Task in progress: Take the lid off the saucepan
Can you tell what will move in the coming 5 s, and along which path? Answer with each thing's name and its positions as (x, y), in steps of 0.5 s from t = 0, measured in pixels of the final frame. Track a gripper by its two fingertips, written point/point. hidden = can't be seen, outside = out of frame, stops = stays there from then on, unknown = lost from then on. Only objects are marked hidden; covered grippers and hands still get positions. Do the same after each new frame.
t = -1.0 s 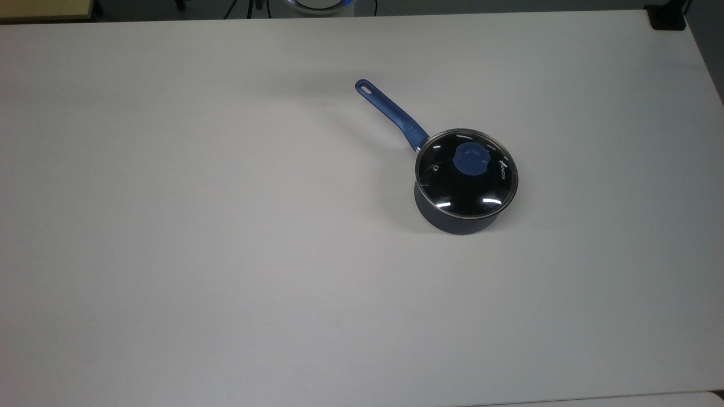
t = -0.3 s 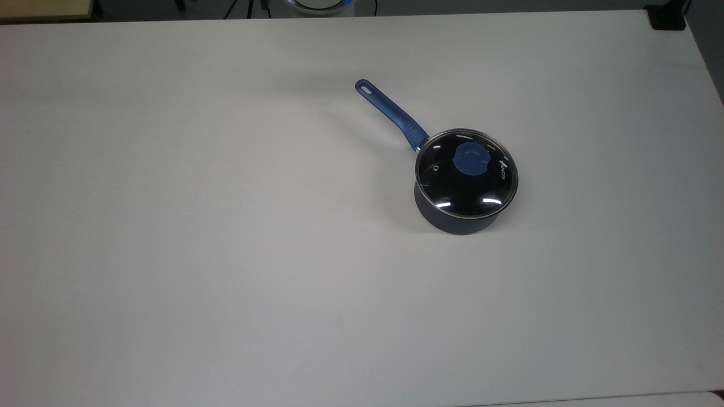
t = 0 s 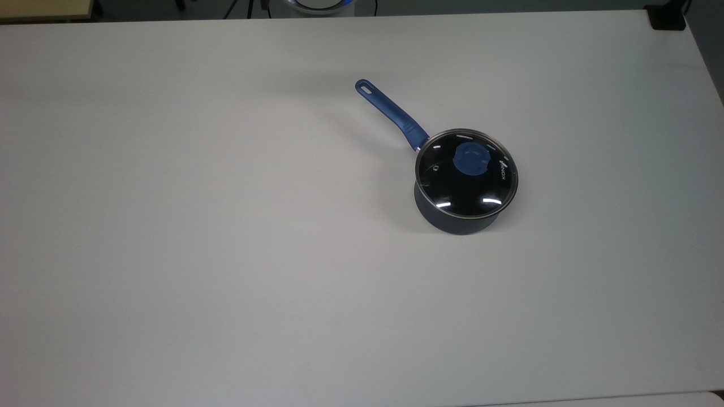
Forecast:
glass lid with blue knob: (466, 172) (466, 172) (466, 172) (466, 172) (466, 172) (466, 173) (469, 170) (420, 151) (331, 137) (267, 131) (233, 141)
robot gripper: (182, 10)/(264, 9) (262, 27)/(334, 26) (399, 107)/(466, 116) (445, 140)/(507, 155) (444, 153)/(502, 170) (450, 159)/(496, 171) (458, 154)/(498, 164) (410, 133)/(451, 144) (319, 119)/(361, 131) (254, 118)/(291, 129) (217, 128)/(252, 137)

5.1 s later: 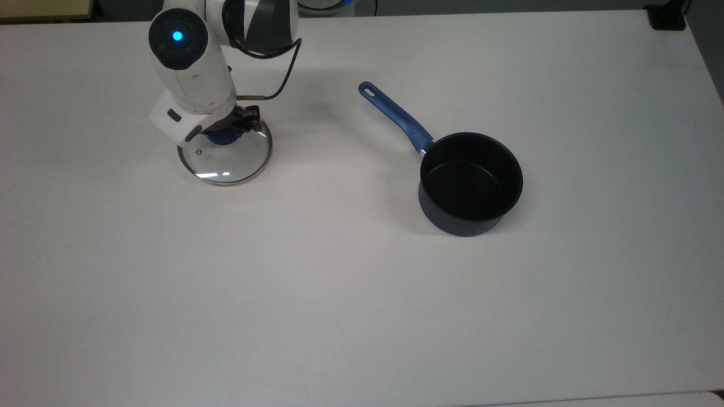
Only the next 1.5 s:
robot gripper: (208, 131)/(242, 140) (195, 130)/(247, 143) (218, 78)/(281, 92) (247, 22)/(315, 30)

